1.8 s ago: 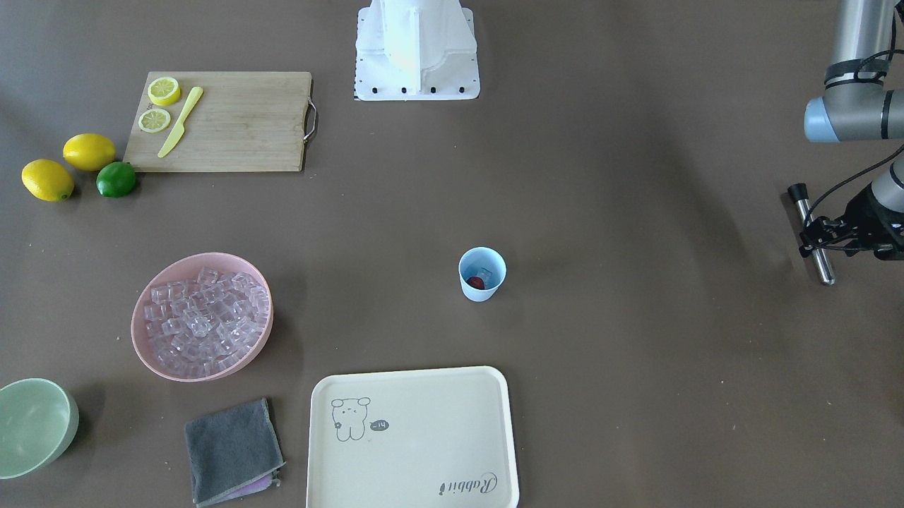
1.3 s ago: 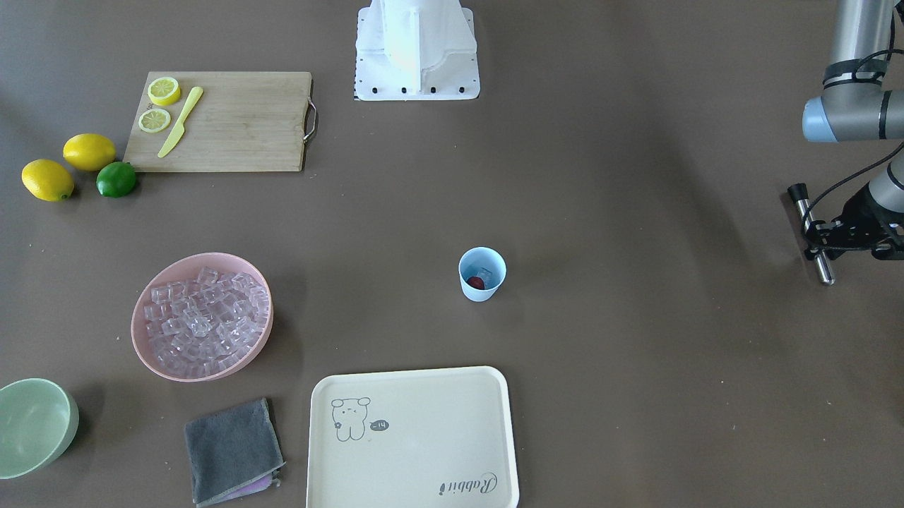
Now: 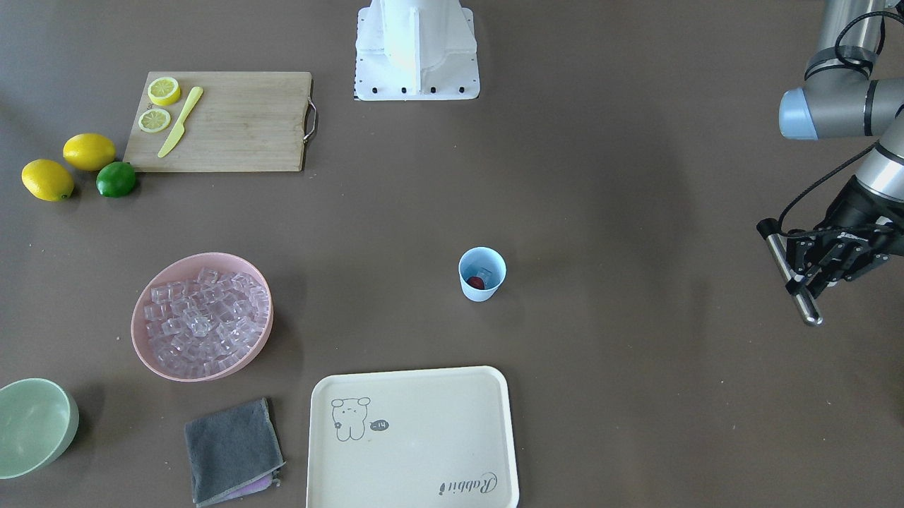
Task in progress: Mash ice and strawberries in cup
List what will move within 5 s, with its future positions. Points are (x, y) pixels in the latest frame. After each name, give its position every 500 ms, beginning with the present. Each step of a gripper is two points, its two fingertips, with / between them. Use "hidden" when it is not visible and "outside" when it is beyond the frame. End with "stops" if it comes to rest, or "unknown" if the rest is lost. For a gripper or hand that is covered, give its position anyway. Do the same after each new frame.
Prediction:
steel muddler with black tip: (790, 272) (688, 270) (586, 267) (525, 267) (508, 270) (492, 273) (483, 275) (487, 274) (490, 273) (495, 273) (502, 276)
robot's left gripper: (808, 296)/(792, 293) (777, 337)/(758, 332) (593, 301)/(573, 295) (531, 269)/(511, 264) (502, 280)/(482, 275) (499, 284)/(480, 278) (489, 273)/(471, 268) (497, 277)/(479, 273) (500, 271)/(480, 266) (505, 277)/(486, 272) (495, 277)/(477, 273)

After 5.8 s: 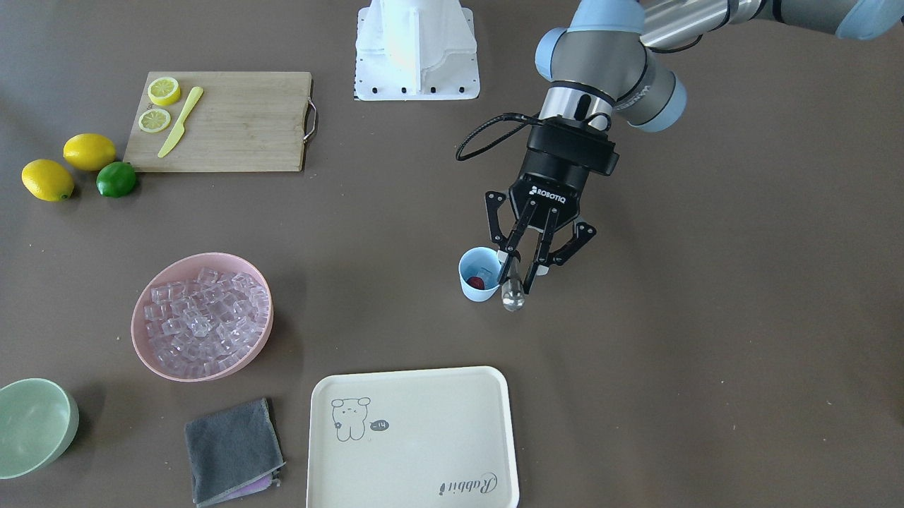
steel muddler with black tip: (513, 281) (596, 256) (677, 248) (757, 242) (808, 238) (805, 238) stops
robot's left gripper: (522, 292)/(501, 284) (607, 286)/(588, 281) (697, 260)/(681, 257) (794, 266)/(778, 263) (828, 259)/(813, 258) (828, 256)/(814, 256) (829, 256)/(808, 256) (832, 257)/(786, 253) (861, 272)/(815, 269) outside outside

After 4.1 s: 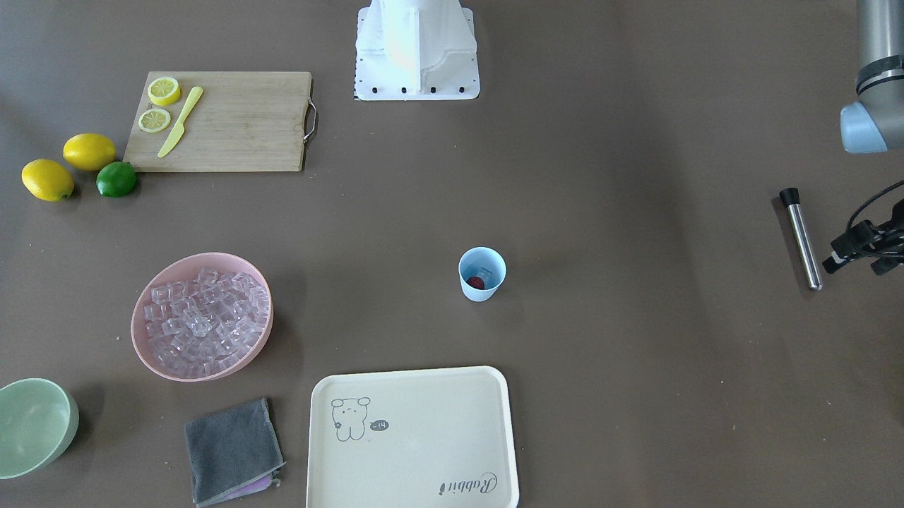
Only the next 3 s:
robot's left gripper: (872, 272)/(826, 269) outside outside outside outside outside outside

